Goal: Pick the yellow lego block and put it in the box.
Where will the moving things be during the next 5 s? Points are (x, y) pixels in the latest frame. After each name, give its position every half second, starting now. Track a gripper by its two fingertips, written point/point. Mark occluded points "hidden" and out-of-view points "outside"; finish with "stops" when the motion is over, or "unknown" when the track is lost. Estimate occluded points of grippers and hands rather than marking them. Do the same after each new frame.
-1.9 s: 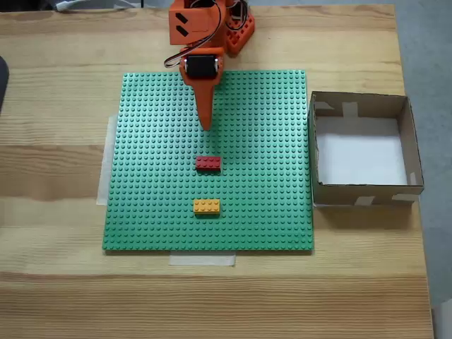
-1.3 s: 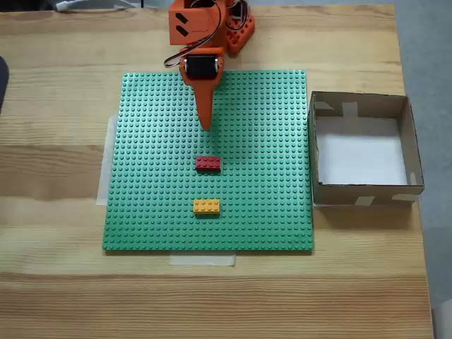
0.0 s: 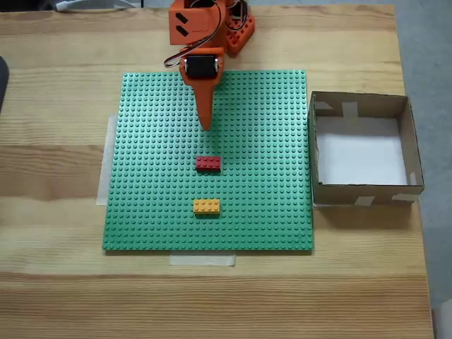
orange robot gripper: (206, 129)/(206, 126) (206, 129)/(206, 126) (206, 129)/(206, 126) (206, 129)/(206, 126) (206, 129)/(206, 126) (206, 129)/(206, 126) (206, 129)/(206, 126) (206, 126)/(206, 123) (202, 125)/(202, 120) (200, 158)/(200, 147) (203, 210)/(203, 187)

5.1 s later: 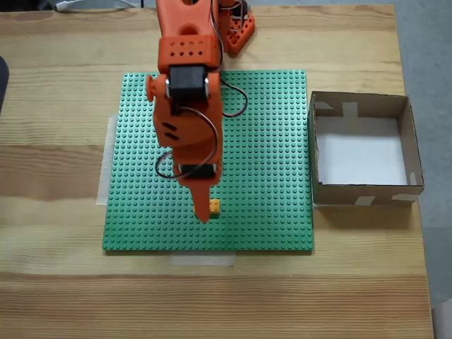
yellow lego block: (206, 207) (206, 207) (206, 207) (206, 207) (206, 207) (206, 207) (213, 195) (221, 184) (280, 158) (355, 127) (383, 124)
orange robot gripper: (203, 222)/(203, 196) (216, 223)/(213, 196) (212, 225)/(209, 198) (206, 226)/(205, 199) (203, 225)/(203, 200) (202, 218)/(202, 201) (208, 206)/(208, 190) (214, 194)/(213, 178) (275, 168)/(271, 154) (356, 137)/(347, 125) (387, 135)/(376, 123)

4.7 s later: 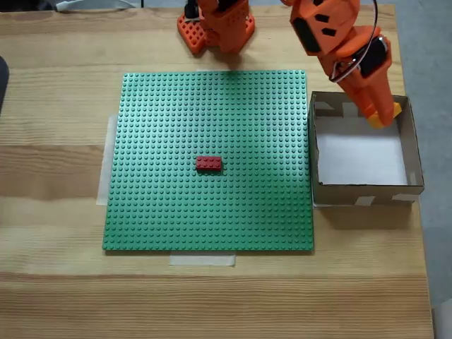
yellow lego block: (385, 115) (382, 131) (369, 149) (362, 158) (364, 150) (361, 151) (357, 156) (358, 162) (361, 165) stops
orange robot gripper: (388, 125)/(377, 114) (386, 141)/(375, 129) (375, 159)/(363, 148) (369, 168)/(357, 157) (371, 160)/(358, 149) (367, 162)/(355, 150) (362, 166)/(351, 155) (366, 172)/(350, 154) (372, 160)/(355, 142) (350, 141)/(338, 129) (310, 128)/(303, 120)

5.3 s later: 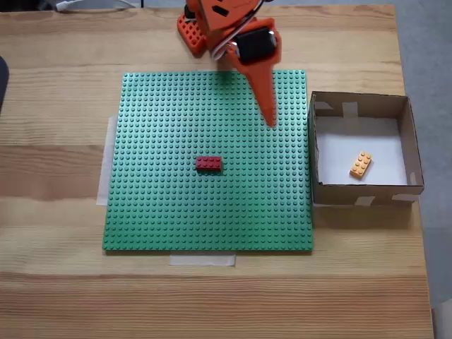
orange robot gripper: (271, 126)/(269, 123) (239, 127)/(238, 124) (212, 128)/(212, 125) (211, 130)/(211, 127) stops

